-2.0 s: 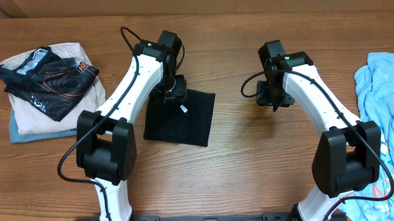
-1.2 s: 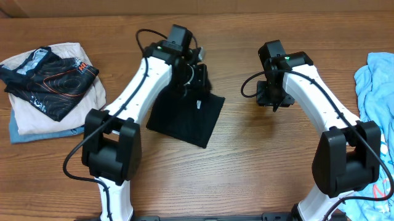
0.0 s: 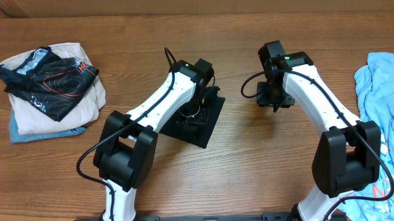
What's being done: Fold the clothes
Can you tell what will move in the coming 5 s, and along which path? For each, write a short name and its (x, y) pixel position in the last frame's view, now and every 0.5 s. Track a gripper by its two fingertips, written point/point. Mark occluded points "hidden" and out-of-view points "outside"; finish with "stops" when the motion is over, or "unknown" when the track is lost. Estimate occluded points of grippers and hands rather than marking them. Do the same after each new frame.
folded black garment: (188, 115) (191, 116) (191, 116) (192, 116) (192, 116) (193, 118) (197, 122) (199, 125) (197, 124) stops
robot's left gripper: (191, 131)/(191, 131) (191, 144)/(191, 144) (186, 147)/(193, 149) (189, 105)/(206, 108) (201, 122)/(205, 123) (212, 128)/(212, 128) (212, 135)/(219, 138) (182, 78)/(201, 82) (154, 89)/(173, 87) (157, 80)/(179, 79) (160, 65)/(182, 65)
robot's right gripper: (266, 105)/(278, 105) (266, 105)/(278, 105) (266, 105)/(278, 105) (266, 105)/(278, 105) (276, 103)/(288, 106) (278, 103)/(290, 106) (278, 105)/(290, 107) (264, 106)/(275, 108) (231, 109)/(244, 109) (207, 123)/(219, 120) (194, 147)/(205, 144)

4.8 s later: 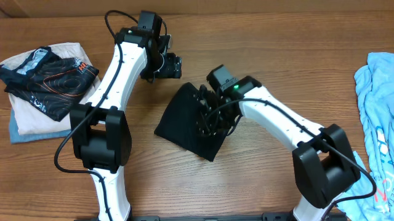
folded black garment: (195, 123) (194, 124) (195, 128) (196, 131) (196, 133) (193, 132) stops
robot's left gripper: (158, 73)/(180, 72) (168, 67)/(189, 67) (161, 99)/(177, 100) (149, 121)/(163, 122) (145, 85)/(170, 85) (152, 94)/(176, 94) (153, 122)/(175, 121) (153, 135)/(173, 135) (156, 106)/(180, 105) (165, 105)/(189, 105) (177, 106)/(197, 107)
robot's right gripper: (195, 136)/(207, 133) (197, 150)/(208, 148) (222, 143)/(235, 142) (241, 125)/(254, 124) (236, 125)/(252, 123) (220, 145)/(234, 140) (224, 137)/(238, 131) (235, 120)/(250, 116) stops

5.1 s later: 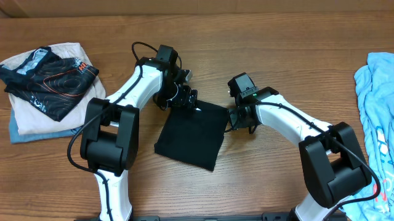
folded black garment: (192, 133) (192, 133) (192, 133) (192, 133) (192, 133) (193, 134) (188, 128) (155, 111) (91, 83) (75, 77) (65, 78)
robot's left gripper: (176, 106)/(197, 107) (169, 102)/(193, 105) (161, 97)/(184, 103) (169, 103)/(189, 110) (180, 104)/(199, 109) (185, 106)/(195, 109) (188, 109)/(188, 109) (150, 84)/(151, 84) (87, 61)/(88, 61) (54, 56)/(55, 56) (11, 50)/(12, 50)
robot's right gripper: (234, 123)/(249, 119) (235, 125)/(251, 121) (236, 125)/(251, 122) (236, 126)/(251, 122) (236, 126)/(251, 122) (236, 127)/(252, 123) (237, 127)/(252, 123) (247, 116)/(264, 115) (252, 108)/(271, 107) stops

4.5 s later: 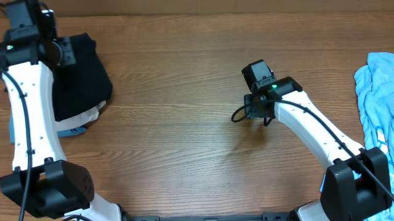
folded black garment: (75, 77) (65, 78) (56, 79) (48, 80) (45, 81) stops
robot's left gripper: (54, 56)/(55, 56) (11, 50)/(12, 50) (12, 66)/(13, 66) outside/(10, 68) outside/(14, 47) (82, 41)/(116, 37) (102, 85)/(137, 84) (86, 108)/(126, 107) (72, 147)/(114, 142) (72, 151)/(114, 146) (72, 151)/(114, 146)
robot's right gripper: (253, 110)/(272, 108) (252, 110)/(271, 109) (252, 110)/(270, 109) (250, 110)/(270, 109) (242, 108)/(270, 107) (231, 79)/(260, 79) (262, 67)/(296, 69) (274, 94)/(308, 98) (285, 121)/(320, 126) (285, 126)/(320, 131) (299, 129)/(335, 137)

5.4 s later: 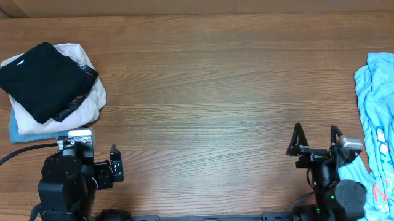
robot's left gripper: (72, 151)/(113, 146) (72, 151)/(113, 146) (72, 151)/(113, 146) (72, 151)/(113, 146) (74, 158)/(114, 152) (90, 139)/(125, 133) (104, 131)/(137, 129) stops
robot's right gripper: (296, 123)/(331, 126) (284, 124)/(316, 123) stops

